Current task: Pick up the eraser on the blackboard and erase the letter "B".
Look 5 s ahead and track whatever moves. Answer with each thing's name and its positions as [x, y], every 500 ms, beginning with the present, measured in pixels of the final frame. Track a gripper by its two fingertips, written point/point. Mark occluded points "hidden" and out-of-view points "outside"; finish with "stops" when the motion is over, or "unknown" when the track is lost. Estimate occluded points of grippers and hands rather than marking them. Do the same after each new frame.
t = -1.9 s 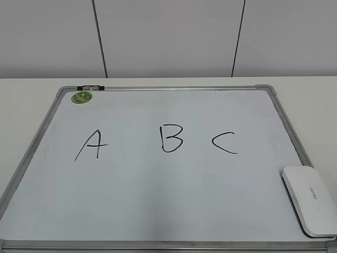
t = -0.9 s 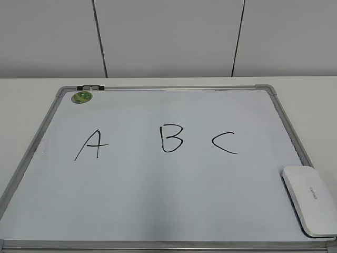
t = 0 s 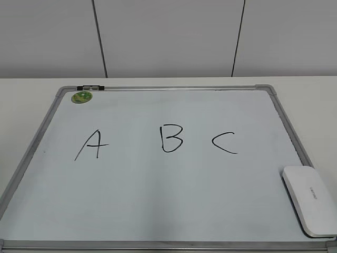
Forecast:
left gripper: outside outside [12, 126]/[0, 125] [19, 143]/[0, 141] [25, 151]/[7, 151] [31, 149]/[15, 149] [34, 145]/[19, 146] [33, 145]/[19, 146] [33, 147]/[19, 147] [33, 149]/[21, 150] [33, 151]/[26, 151]

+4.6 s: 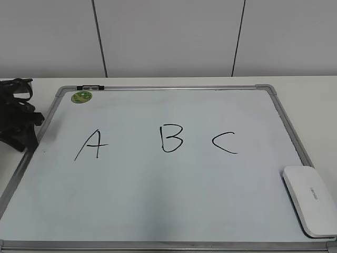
white whiteboard eraser: [311, 201] [311, 201] [311, 201] [311, 201] [311, 201] [311, 201] [311, 201] [311, 201] [311, 201] [311, 201] [313, 191]
right gripper: outside outside outside outside outside [324, 185]/[336, 184] [312, 187]/[336, 186] [301, 197]/[336, 196] [292, 203]/[336, 202] [293, 205]/[336, 204] [295, 196]/[336, 194]

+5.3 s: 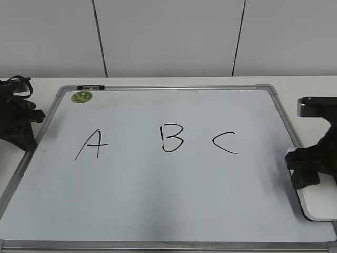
white whiteboard eraser: [314, 183] [303, 139] [246, 121] [196, 121] [188, 130] [179, 133] [162, 141] [158, 142] [182, 128] [180, 129] [169, 136]
right gripper: [295, 188]/[336, 186] [284, 144]/[329, 140] [229, 126]/[268, 117] [183, 124]/[214, 115] [175, 133]/[204, 125] [167, 137]/[196, 127] [150, 145]/[177, 131] [146, 147]/[172, 130] [170, 132]/[196, 118] [168, 133]/[194, 120] [157, 141]/[183, 126]

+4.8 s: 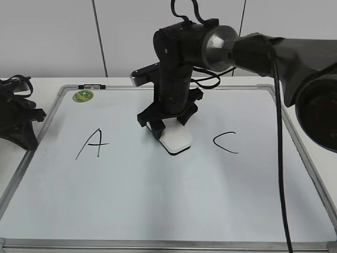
white whiteboard eraser: [169, 135] [168, 138] [178, 133] [185, 129] [175, 133] [150, 143] [159, 135] [171, 127] [187, 121] [183, 123] [169, 113]
right gripper: [157, 139]/[184, 125] [156, 143]/[182, 127] [166, 139]/[191, 123] [173, 134]/[199, 119] [164, 139]/[189, 122] [138, 149]/[163, 131] [147, 140]/[173, 123] [160, 132]/[185, 117] [175, 125]/[200, 112] [172, 127]/[196, 113] [157, 118]/[182, 102]

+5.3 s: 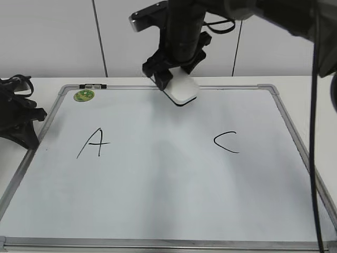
white whiteboard eraser: [175, 85] [234, 74] [294, 129] [287, 141] stops
left gripper: [35, 149]/[29, 149] [35, 149]/[29, 149] [35, 149]/[29, 149] [35, 149]/[29, 149] [35, 149]/[29, 149] [35, 143]/[27, 144] [34, 109]/[18, 111] [12, 62]/[0, 63] outside outside outside
right gripper: [162, 90]/[189, 74] [221, 79]/[250, 66] [278, 134]/[312, 125] [272, 141]/[307, 141] [272, 139]/[307, 138] [272, 131]/[307, 129] [275, 90]/[310, 87] [273, 34]/[310, 32] outside outside outside

